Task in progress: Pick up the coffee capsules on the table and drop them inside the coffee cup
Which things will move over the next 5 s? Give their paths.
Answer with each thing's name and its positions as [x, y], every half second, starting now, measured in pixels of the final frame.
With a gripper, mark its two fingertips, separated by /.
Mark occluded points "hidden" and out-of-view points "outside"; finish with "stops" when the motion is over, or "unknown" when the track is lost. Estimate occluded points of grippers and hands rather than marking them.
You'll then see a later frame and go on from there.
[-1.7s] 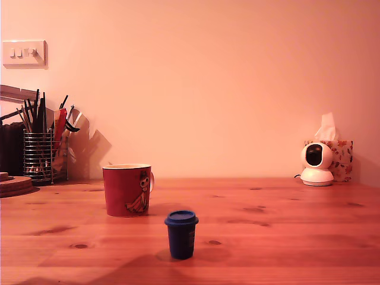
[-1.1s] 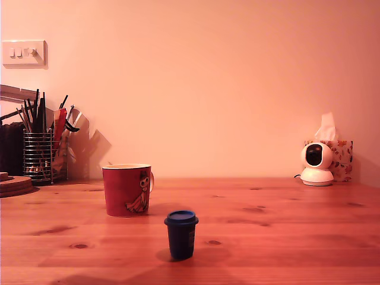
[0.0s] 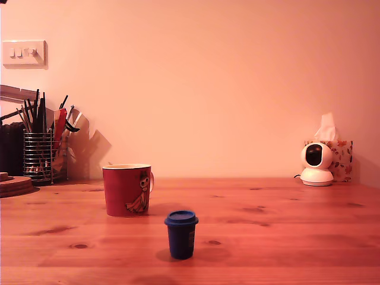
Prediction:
gripper: outside outside outside [33, 157]/[32, 158] [53, 176]/[51, 181] [77, 191]/[75, 200] [106, 222]/[104, 239] [128, 245]/[129, 264] [163, 242]/[171, 257] [197, 239]/[208, 254] [202, 243]/[214, 258]

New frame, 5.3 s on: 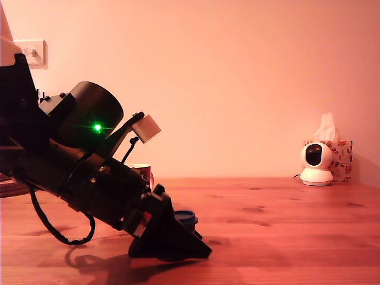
blue coffee capsule: [181, 234] [182, 231] [173, 197] [137, 150] [108, 126] [104, 113] [109, 125] [114, 137] hidden hidden hidden
gripper: [202, 244]/[211, 255] [203, 246]/[209, 253] [194, 219]/[201, 221] [148, 153]/[156, 153] [124, 137]/[134, 135] [120, 123]/[130, 119] [129, 143]/[139, 140] [123, 162]/[134, 159] [120, 164]/[134, 161] [113, 165]/[136, 160] [118, 163]/[130, 161]

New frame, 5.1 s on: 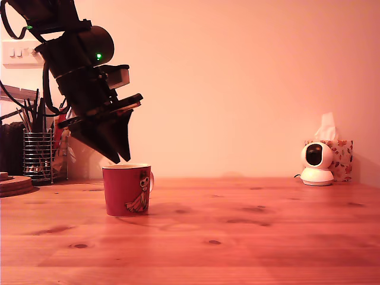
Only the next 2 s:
gripper: [120, 162]/[128, 161] [122, 120]/[122, 120] [89, 71]/[89, 71] [37, 56]/[38, 56] outside

